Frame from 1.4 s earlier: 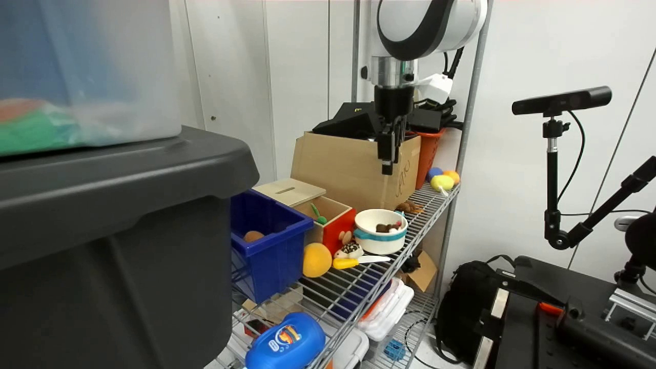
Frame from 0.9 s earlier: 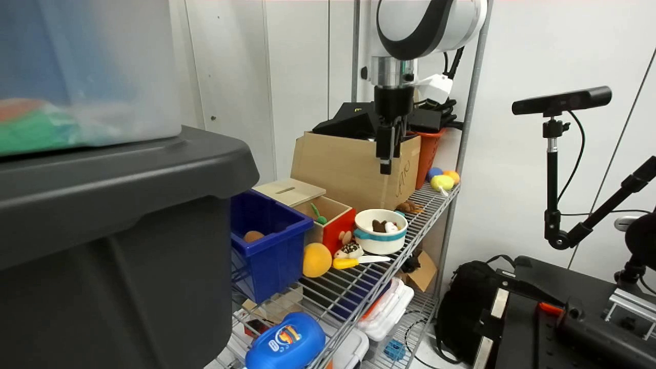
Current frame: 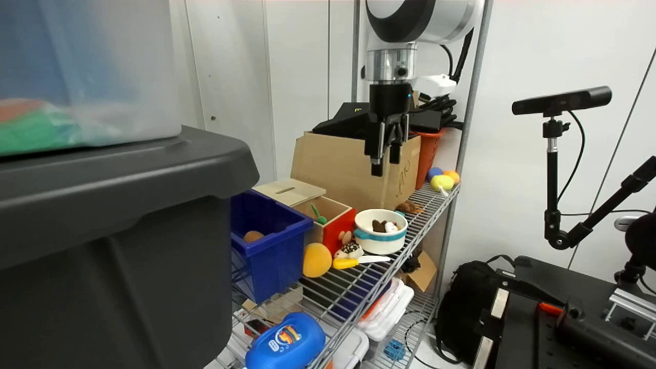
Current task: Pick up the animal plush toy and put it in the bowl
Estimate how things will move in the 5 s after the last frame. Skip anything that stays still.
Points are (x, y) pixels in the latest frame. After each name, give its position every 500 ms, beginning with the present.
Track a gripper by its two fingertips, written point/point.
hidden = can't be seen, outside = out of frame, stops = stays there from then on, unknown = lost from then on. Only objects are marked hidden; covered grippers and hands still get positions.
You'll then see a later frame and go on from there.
gripper: (394, 163)/(378, 176) (381, 158)/(362, 170) (371, 156)/(349, 169) (368, 155)/(345, 168) (372, 154)/(350, 166) (379, 149)/(357, 160) (389, 150)/(365, 162) (400, 151)/(374, 163) (415, 152)/(387, 166) (430, 149)/(399, 166) (439, 150)/(407, 171)

